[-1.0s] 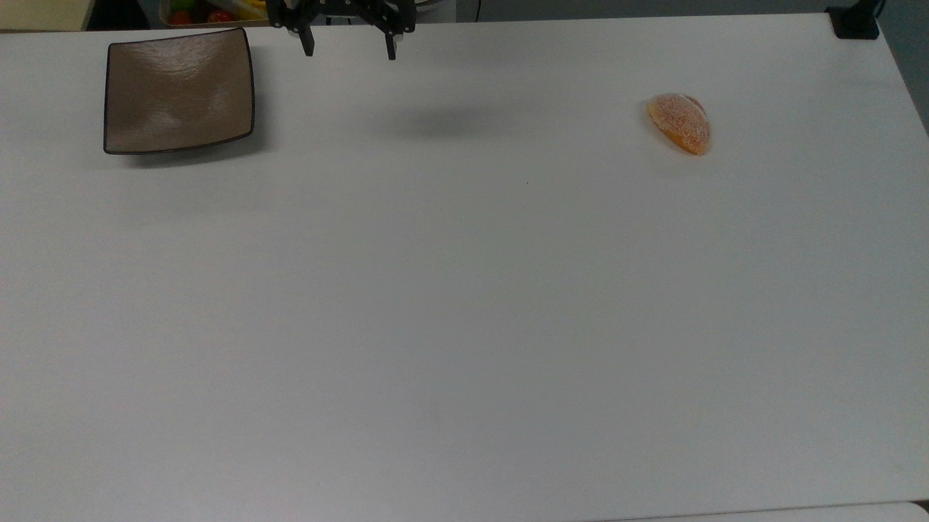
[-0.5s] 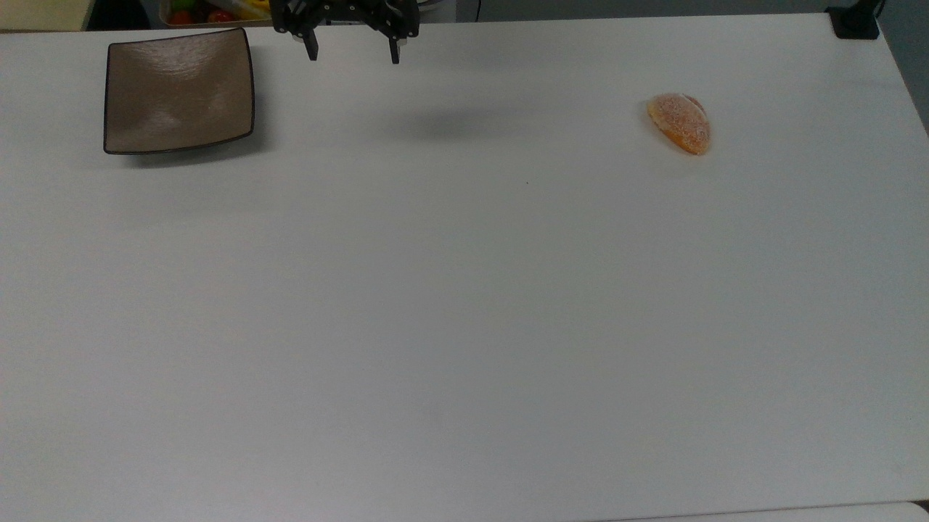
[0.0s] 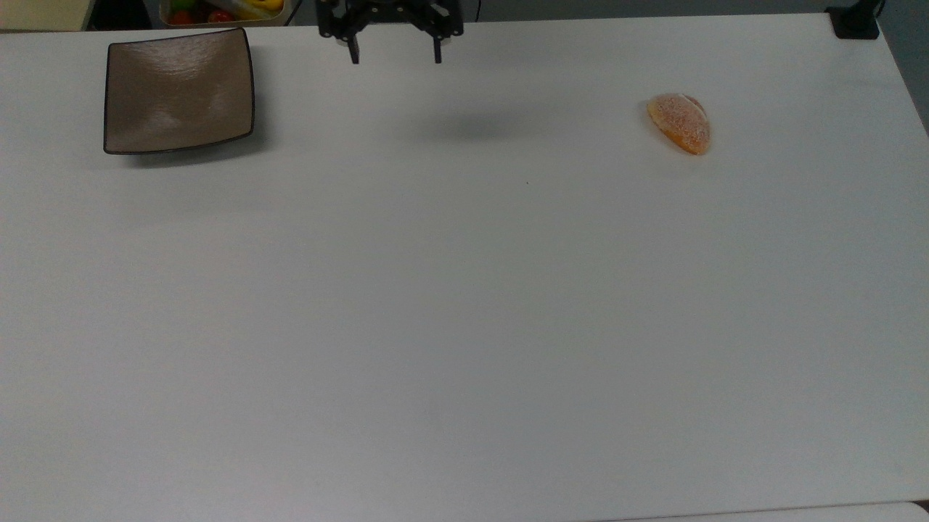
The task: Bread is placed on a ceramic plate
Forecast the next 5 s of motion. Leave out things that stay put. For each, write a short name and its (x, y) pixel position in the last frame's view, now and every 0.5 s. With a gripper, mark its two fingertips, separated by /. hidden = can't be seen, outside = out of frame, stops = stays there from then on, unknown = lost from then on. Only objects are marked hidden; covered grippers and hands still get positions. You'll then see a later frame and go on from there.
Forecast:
bread roll: (679, 123) (679, 123) (679, 123) (679, 123) (679, 123) (679, 123) (679, 123) (681, 125) (686, 127) (684, 124) (616, 139)
gripper: (366, 58)/(441, 57) (467, 58)/(539, 51) (568, 45)/(634, 31) (612, 42)/(671, 24) (640, 63)/(695, 40) (657, 80)/(704, 55) (653, 105)/(696, 83) (649, 122)/(688, 104) (664, 122)/(680, 115) (673, 113)/(689, 108) (611, 123)/(631, 122)

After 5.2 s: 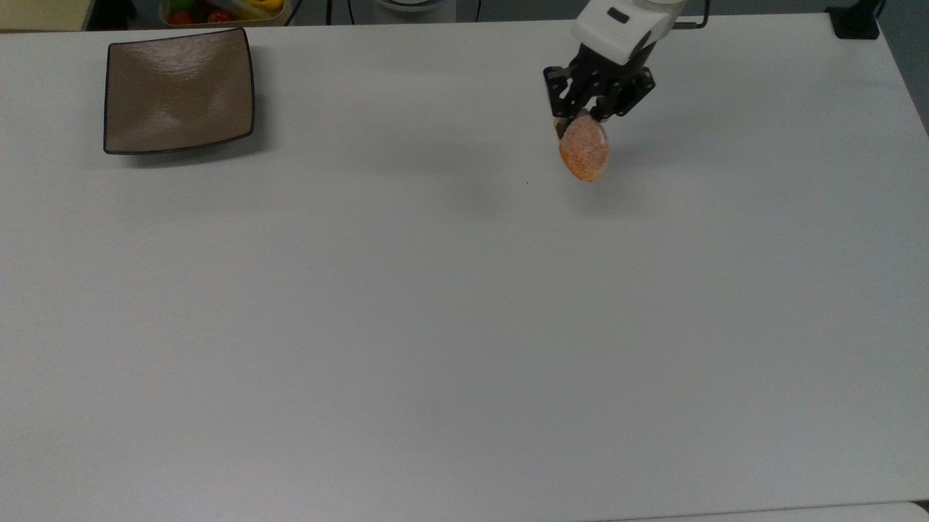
bread roll: (584, 148) (476, 155) (358, 145) (256, 128) (211, 108) (188, 92) (196, 97) (191, 99) stops
gripper: (566, 131)/(588, 131) (462, 141)/(485, 143) (338, 123)/(363, 126) (246, 106)/(271, 110) (193, 83)/(216, 88) (186, 70)/(209, 75) (171, 64)/(224, 77) (169, 65)/(230, 80) (175, 58)/(242, 74) (257, 33)/(336, 43) (370, 37)/(450, 36)

